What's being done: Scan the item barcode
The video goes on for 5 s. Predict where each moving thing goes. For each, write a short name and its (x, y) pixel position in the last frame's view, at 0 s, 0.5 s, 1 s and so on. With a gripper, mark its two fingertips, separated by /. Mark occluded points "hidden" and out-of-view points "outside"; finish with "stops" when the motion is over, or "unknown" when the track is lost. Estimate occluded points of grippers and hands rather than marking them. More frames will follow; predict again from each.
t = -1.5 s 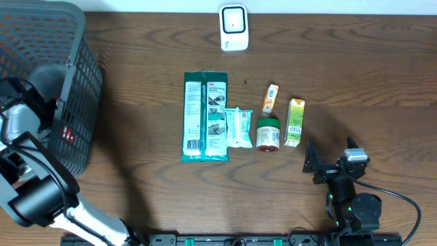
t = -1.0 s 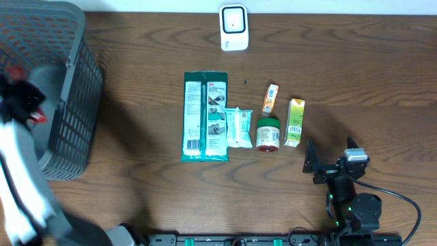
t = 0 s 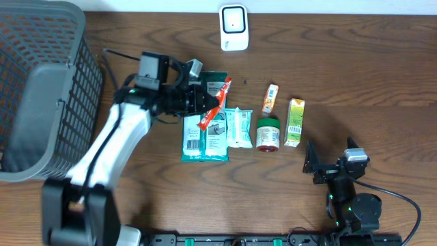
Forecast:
red stick sachet: (215, 103) (218, 114) (221, 126) stops
robot's left gripper: (217, 104)/(218, 103) (219, 122)/(227, 115) (207, 96)/(220, 88) (120, 109)/(149, 99) (86, 118)/(117, 105) stops
robot's right gripper: (310, 141)/(346, 138) (310, 141)/(346, 138) (310, 141)/(346, 138) (310, 141)/(346, 138) (310, 141)/(346, 138) (310, 141)/(346, 138) (310, 141)/(346, 138) (310, 141)/(346, 138) (310, 141)/(346, 138) (315, 144)/(353, 141) (316, 120)/(356, 114)

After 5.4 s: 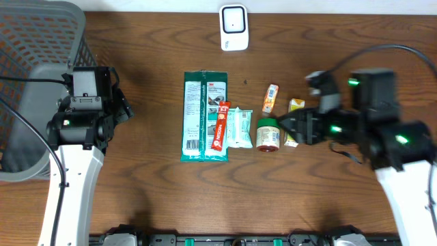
red stick sachet: (221, 126) (221, 126) (221, 126) (221, 126) (221, 126) (221, 126) (221, 125) (222, 125) (223, 119) (222, 109) (223, 101)
robot's right gripper: (279, 119)/(295, 116) (229, 126)/(259, 122) (219, 120)/(233, 118) (213, 119)/(222, 119) (213, 122)/(221, 123) (216, 126)/(224, 127) (217, 125)/(225, 126) (220, 126)/(222, 126) (220, 118)/(220, 118) (230, 78)/(230, 78) (220, 86)/(235, 84)

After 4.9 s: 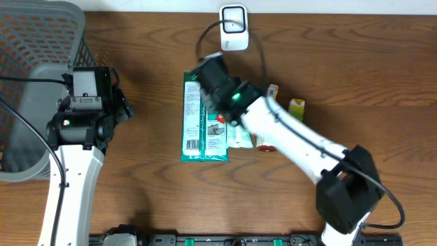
red stick sachet: (221, 100) (228, 103) (229, 102) (229, 100) (229, 96) (224, 99) (214, 106) (204, 114) hidden (204, 115) (204, 115)
robot's right gripper: (213, 91)/(227, 86) (237, 84)/(249, 87) (227, 98)/(237, 102) (226, 102)/(232, 104) (230, 102)/(230, 102) (213, 96)/(213, 96) (209, 106)/(209, 106) (201, 117)/(206, 112) (193, 119)/(201, 112) (209, 96)/(221, 92) (234, 92)/(261, 91)

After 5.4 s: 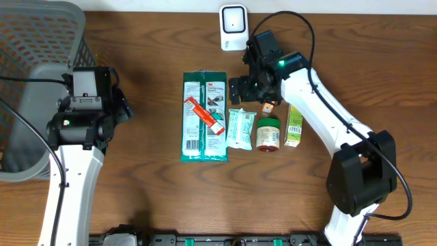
robot's right gripper: (231, 98)/(261, 96) (232, 100)/(263, 99) (241, 102)/(271, 102) (260, 92)/(287, 93) (258, 93)/(292, 95) (259, 93)/(290, 95) (241, 105)/(272, 103) (249, 121)/(280, 122) (254, 120)/(284, 122) (254, 122)/(281, 125) (253, 124)/(280, 127)

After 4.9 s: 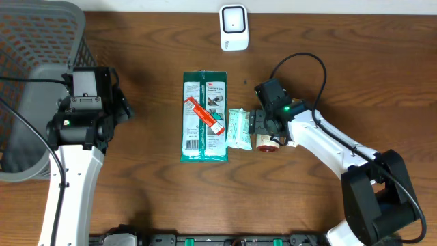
green and yellow carton: (294, 122) (294, 122) (294, 122) (294, 122) (294, 122) (294, 122) (298, 118) (304, 110) (311, 102) hidden hidden
robot's right gripper: (254, 123)/(279, 127) (256, 101)/(287, 105) (286, 101)/(316, 110) (283, 107)/(308, 115) (284, 110)/(304, 116) (289, 110)/(304, 114) (292, 113)/(303, 116) (292, 113)/(302, 115) (309, 93)/(319, 95) (333, 69)/(338, 71) (322, 90)/(323, 91)

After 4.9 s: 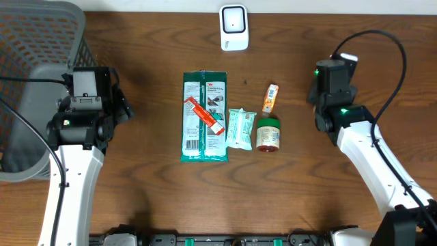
green and yellow carton: hidden (300, 130) (297, 130) (296, 131) (296, 131) (296, 131) (297, 130) (299, 128) (301, 112) (304, 93) (307, 74)
robot's right gripper: (330, 84)/(331, 85) (301, 119)/(303, 120) (290, 123)/(313, 129) (305, 106)/(325, 113) (298, 100)/(327, 106) (287, 110)/(310, 116) (289, 111)/(306, 115) (294, 117)/(302, 119) (301, 93)/(309, 95) (312, 74)/(320, 76) (306, 53)/(314, 55)

